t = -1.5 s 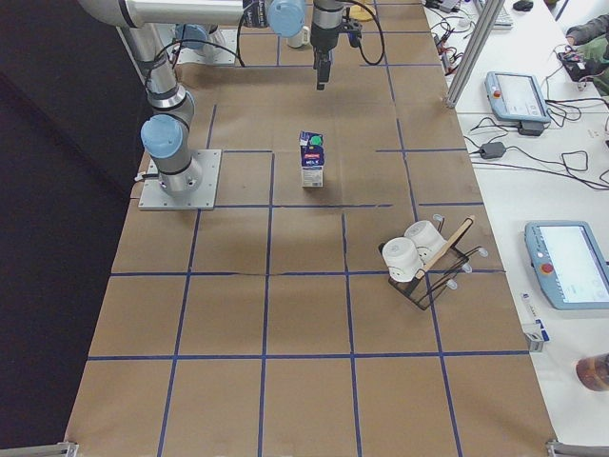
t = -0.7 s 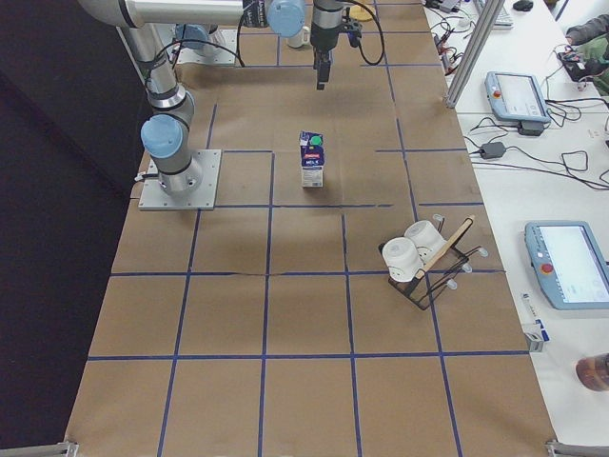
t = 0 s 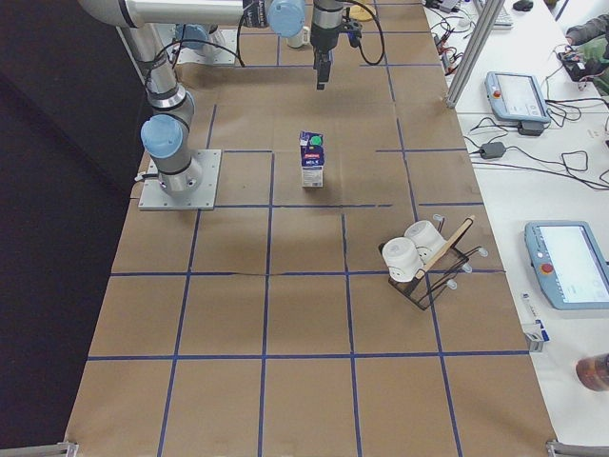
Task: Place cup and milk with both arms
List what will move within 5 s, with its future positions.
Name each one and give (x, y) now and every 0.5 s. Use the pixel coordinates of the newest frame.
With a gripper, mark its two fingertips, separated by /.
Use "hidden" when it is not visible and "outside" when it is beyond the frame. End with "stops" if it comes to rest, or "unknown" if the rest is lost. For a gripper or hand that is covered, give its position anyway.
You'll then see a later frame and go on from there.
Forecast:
robot's left gripper: outside outside/(298, 0) outside/(297, 1) outside/(293, 4) outside/(296, 6) (297, 4)/(296, 15) (297, 8)/(295, 19) (297, 14)/(295, 23) (295, 21)/(295, 22) (307, 21)/(307, 21) (329, 37)/(329, 37)

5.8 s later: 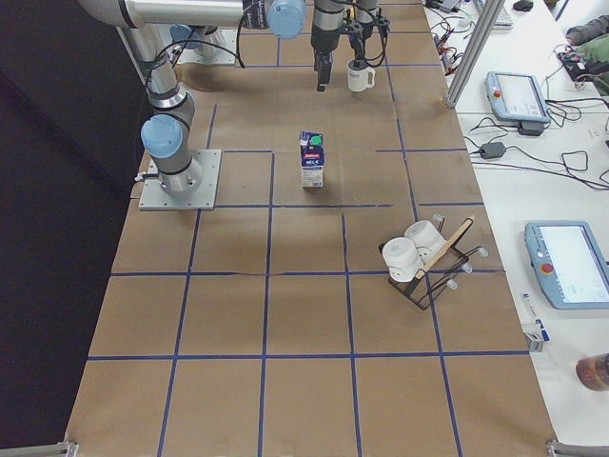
robot's left gripper: (356, 63)/(356, 63) (361, 70)/(361, 71) (360, 73)/(360, 74) (358, 71)/(359, 75) (356, 51)/(360, 63) (339, 18)/(341, 30) outside outside outside outside outside
robot's right gripper: (318, 72)/(320, 91) (318, 72)/(320, 91) (318, 72)/(320, 91) (318, 73)/(321, 92) (313, 84)/(314, 104) (309, 107)/(308, 129) (320, 118)/(319, 140) (322, 131)/(323, 152) (313, 137)/(313, 158) (312, 141)/(311, 158) (314, 143)/(314, 153)

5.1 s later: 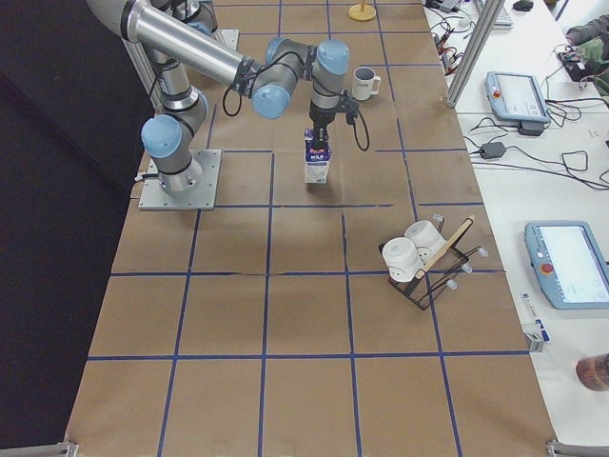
blue and white milk carton: (317, 156) (339, 136) (361, 115) (370, 102) (368, 95) stops
robot's right gripper: (315, 142)/(315, 151) (330, 127)/(331, 137) (357, 102)/(358, 110) (374, 75)/(374, 82) (370, 72)/(371, 79) (368, 73)/(369, 82) (366, 57)/(368, 72) (346, 53)/(349, 69) (313, 66)/(313, 84) stops

